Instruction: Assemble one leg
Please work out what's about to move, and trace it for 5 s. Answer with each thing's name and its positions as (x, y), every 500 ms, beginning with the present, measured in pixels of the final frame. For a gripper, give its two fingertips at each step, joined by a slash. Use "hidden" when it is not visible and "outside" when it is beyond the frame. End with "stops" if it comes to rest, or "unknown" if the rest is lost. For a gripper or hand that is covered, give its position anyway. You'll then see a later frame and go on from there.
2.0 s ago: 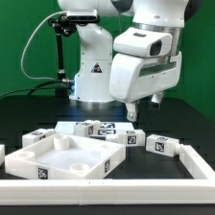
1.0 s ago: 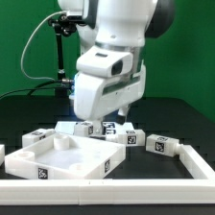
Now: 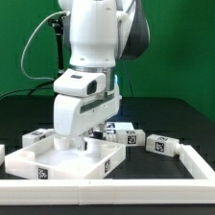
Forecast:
white square tabletop: (67, 158) (78, 159) (90, 161) (104, 163) (121, 164) (138, 164) (148, 165) stops
gripper: (82, 149)/(95, 140) (90, 145)/(92, 144) (108, 147)/(108, 146) (110, 148)/(110, 147) (137, 149)/(136, 148) (137, 149)/(137, 148) (142, 149)/(142, 148) (142, 146)/(140, 137) (138, 117)/(139, 110) (109, 111)/(123, 107) (100, 110)/(123, 107)

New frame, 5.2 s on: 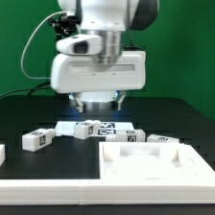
white table leg with tags: (87, 129) (87, 129) (87, 129) (87, 129) (87, 129) (87, 129) (87, 129) (87, 123) (96, 103) (104, 100) (121, 99)
gripper: (89, 111)/(115, 109) (68, 108)/(99, 108) (61, 110)/(89, 110) (65, 111)/(92, 110) (72, 113)/(98, 114) (69, 124)/(92, 127) (72, 126)/(95, 129) (78, 126)/(89, 128) (89, 98)/(101, 98) (94, 97)/(107, 97) (125, 86)/(140, 85)

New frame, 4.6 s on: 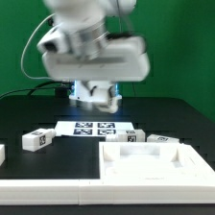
white table leg with tags: (105, 100) (125, 98) (145, 97) (169, 102) (182, 115) (188, 133) (190, 144) (189, 147) (188, 150) stops
gripper: (105, 93)/(118, 93) (125, 87)/(141, 86) (141, 85)/(158, 84) (157, 87)/(174, 86) (171, 99)/(189, 98) (172, 127)/(190, 126) (180, 130)/(197, 129) (177, 133)/(194, 132) (178, 138)/(195, 137) (172, 138)/(202, 137) (165, 126)/(205, 124)

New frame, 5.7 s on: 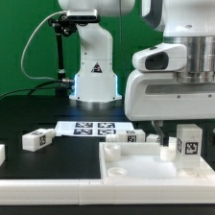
gripper: (168, 144)/(208, 143) (179, 144)/(197, 145) (181, 143)/(197, 147) (187, 143)/(196, 148) (174, 141)/(211, 146) (171, 142)/(212, 140) (182, 141)/(202, 142) (179, 141)/(194, 145) (179, 140)/(191, 145) (172, 141)/(211, 147) (169, 141)/(210, 143)

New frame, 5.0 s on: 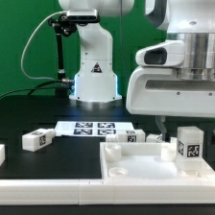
gripper: (169, 141)/(210, 143) (181, 141)/(199, 144) (187, 141)/(197, 146) (183, 141)/(197, 147) (170, 143)/(208, 148) (172, 145)/(206, 147) (180, 145)/(198, 148) (188, 145)/(193, 150) (181, 143)/(199, 151) (168, 142)/(207, 147) (174, 148)/(213, 150)

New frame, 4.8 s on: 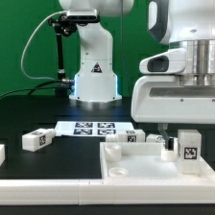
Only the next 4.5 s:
gripper: (174, 148)/outside (183, 149)/(202, 150) (184, 148)/(195, 153) (186, 149)/(196, 154) (166, 150)/(202, 155) (177, 138)/outside (187, 139)/(207, 140) (181, 143)/(182, 143) (183, 127)/(199, 128) (165, 132)/(205, 133)

